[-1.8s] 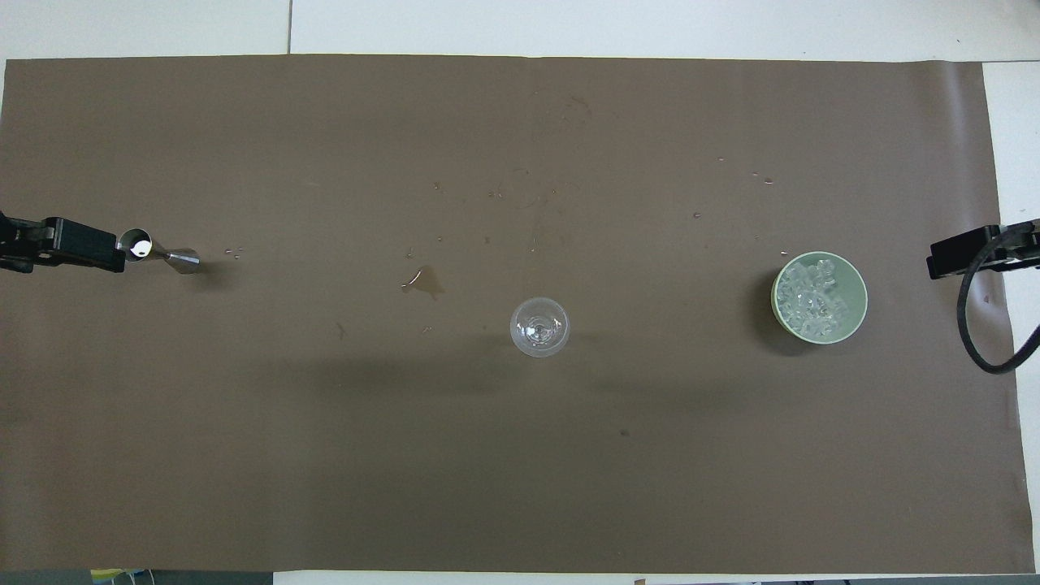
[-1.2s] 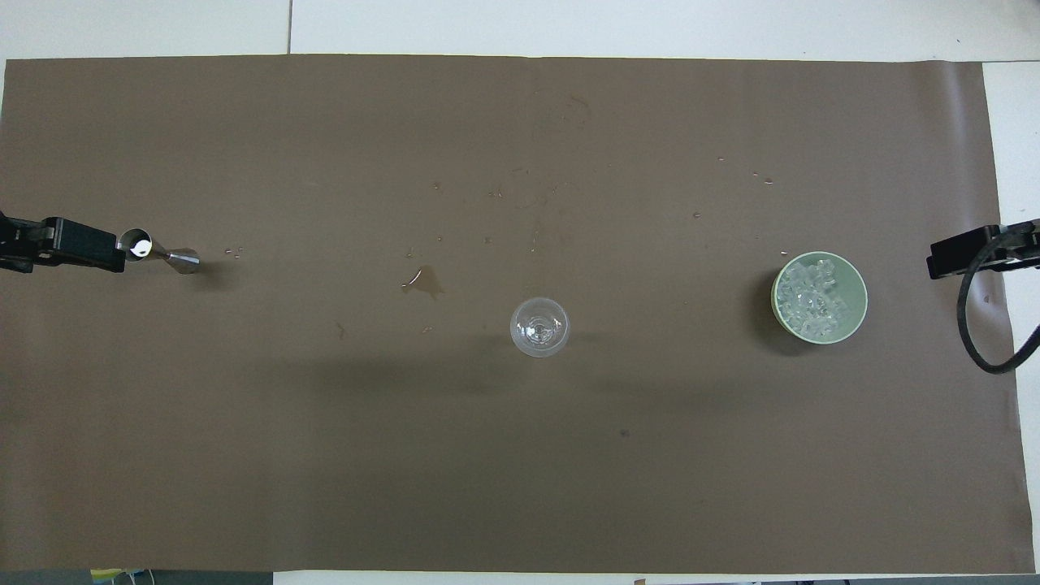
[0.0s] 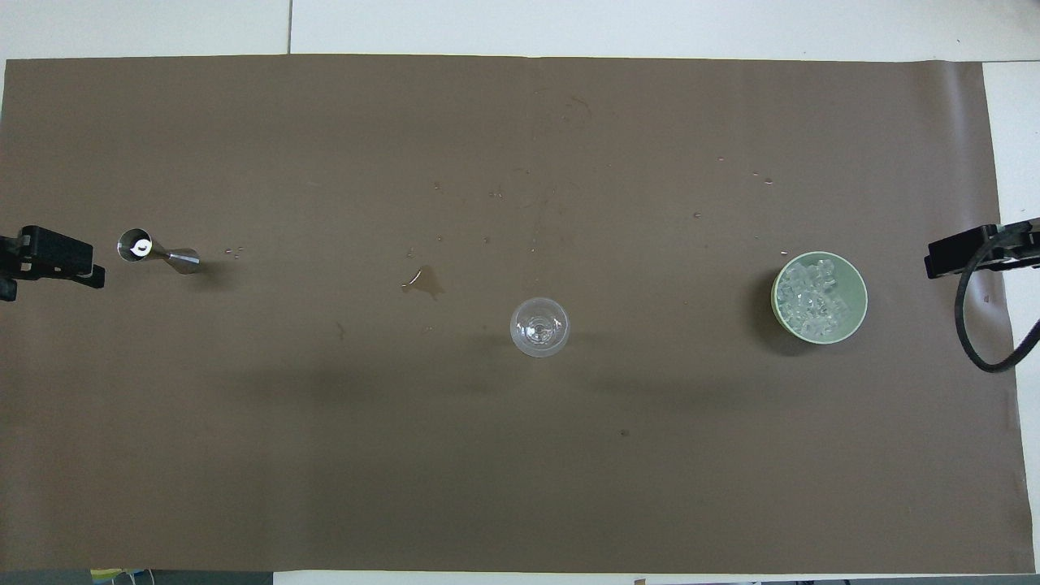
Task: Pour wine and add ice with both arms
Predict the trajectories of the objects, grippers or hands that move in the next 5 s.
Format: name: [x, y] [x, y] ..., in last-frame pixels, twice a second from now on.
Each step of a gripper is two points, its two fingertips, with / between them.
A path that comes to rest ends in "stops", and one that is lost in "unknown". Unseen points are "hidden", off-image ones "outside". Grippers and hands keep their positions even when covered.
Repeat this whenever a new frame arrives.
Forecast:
robot's left gripper: [97, 279]/[14, 291] [88, 221]/[32, 271] [57, 179]/[44, 247] [62, 193]/[69, 251] [110, 237]/[121, 292] [138, 245]/[159, 294] [140, 245]/[169, 291] [156, 244]/[188, 288] [155, 241]/[186, 280] [151, 240]/[182, 276] [150, 238]/[180, 272]

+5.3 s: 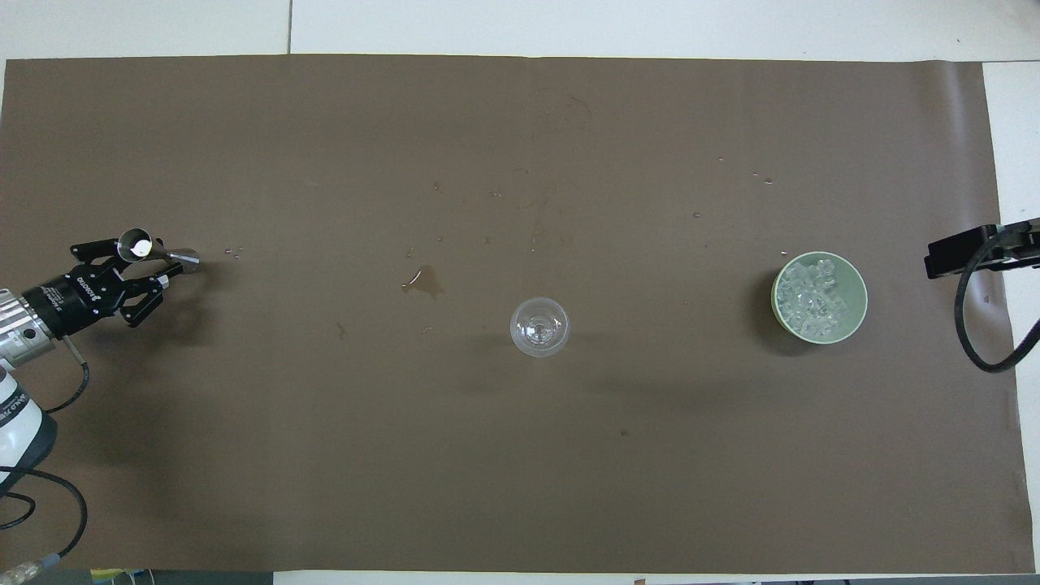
steel jigger: [159, 252] [154, 247] [155, 237] [197, 215] [312, 216] [423, 253] [480, 295] [496, 305] [497, 303] [494, 300] [491, 294]
robot's left gripper: [158, 241]/[178, 264] [162, 244]/[171, 253] [151, 231]/[160, 241] [202, 207]/[210, 221] [327, 211]/[334, 225] [426, 249]/[431, 266] [461, 284]/[463, 301] [472, 290]/[473, 306] [483, 298]/[481, 314] [475, 278]/[472, 294] [481, 279]/[476, 294]
robot's right gripper: [1033, 256]/[935, 266] [1033, 256]/[935, 266] [1033, 256]/[935, 266] [1033, 256]/[935, 266] [1033, 256]/[935, 266] [1031, 259]/[934, 269] [974, 270]/[890, 277] [913, 287]/[841, 292] [875, 283]/[809, 287] [845, 283]/[792, 288] [848, 296]/[803, 301]

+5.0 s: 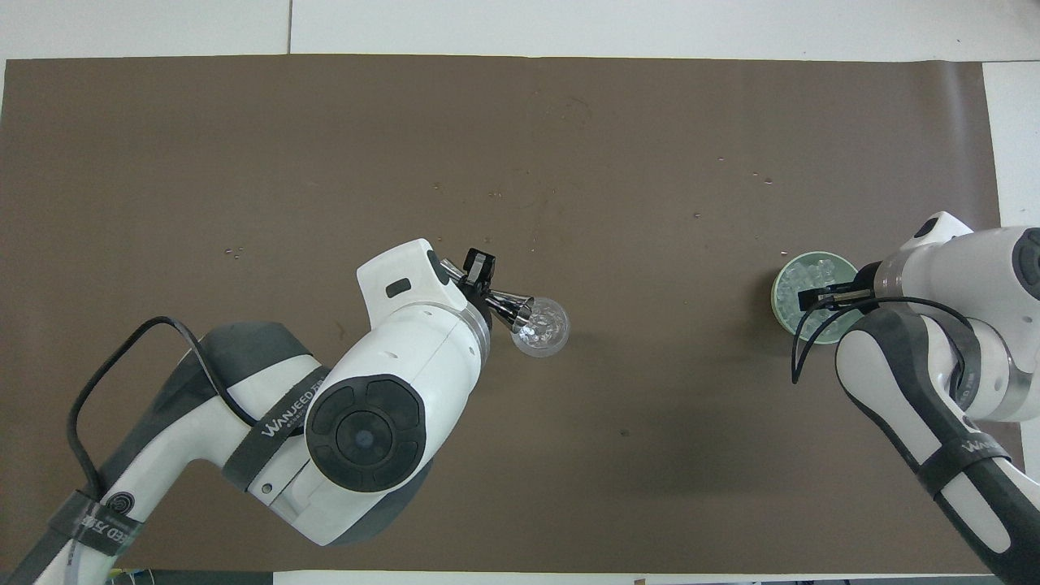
steel jigger: [491, 294] [500, 302] [494, 297] [491, 290] [453, 266] [366, 235] [277, 234] [196, 244] [182, 244] stops
robot's left gripper: [482, 280]/[477, 295] [491, 287]/[483, 301] [491, 289]/[483, 302] [490, 281]/[484, 296] [431, 250]/[431, 266] [353, 224]/[355, 240] [263, 233]/[265, 248] [205, 240]/[207, 253] [189, 237]/[193, 250] [192, 241]/[197, 256] [156, 227]/[165, 286]
robot's right gripper: [847, 296]/[803, 300] [837, 294]/[794, 299] [835, 296]/[797, 300] [830, 302]/[794, 306] [827, 300]/[792, 304] [826, 297]/[791, 299] [821, 298]/[793, 300] [814, 298]/[799, 299] [798, 272]/[781, 273] [633, 272]/[613, 271] [541, 311]/[521, 309]

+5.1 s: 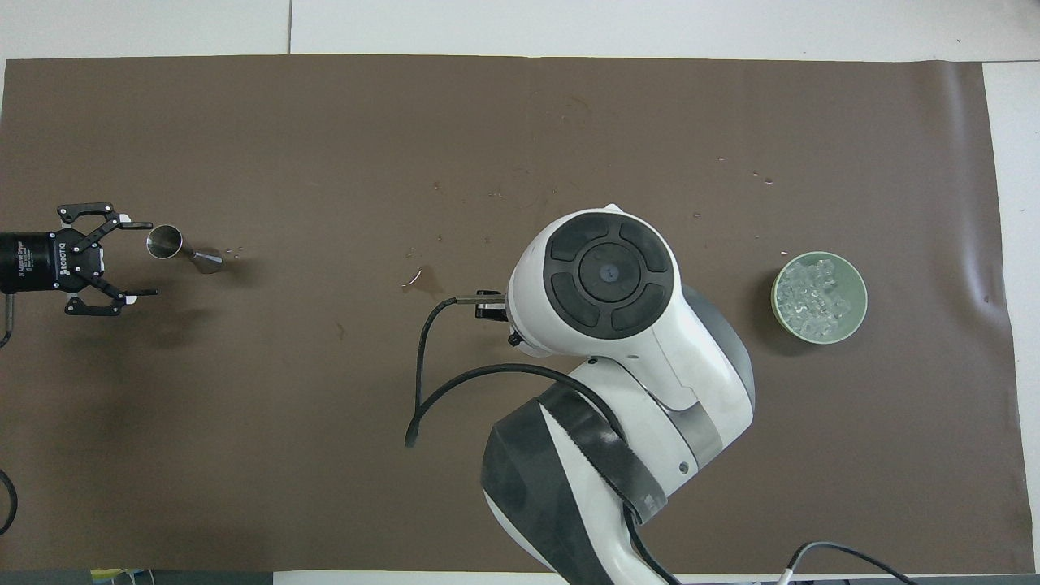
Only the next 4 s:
robot's left gripper: [149, 228]/[155, 288] [149, 235]/[120, 292] [188, 242]/[126, 276] [192, 239]/[117, 253] [133, 241]/[47, 248] [123, 246]/[38, 252] [114, 252]/[29, 258] stops
robot's right gripper: [544, 312]/[524, 311] [548, 319]/[528, 317] [564, 320]/[514, 317] [610, 303]/[538, 295] [864, 249]/[779, 237] [1028, 280]/[937, 272] outside/[991, 283] stops

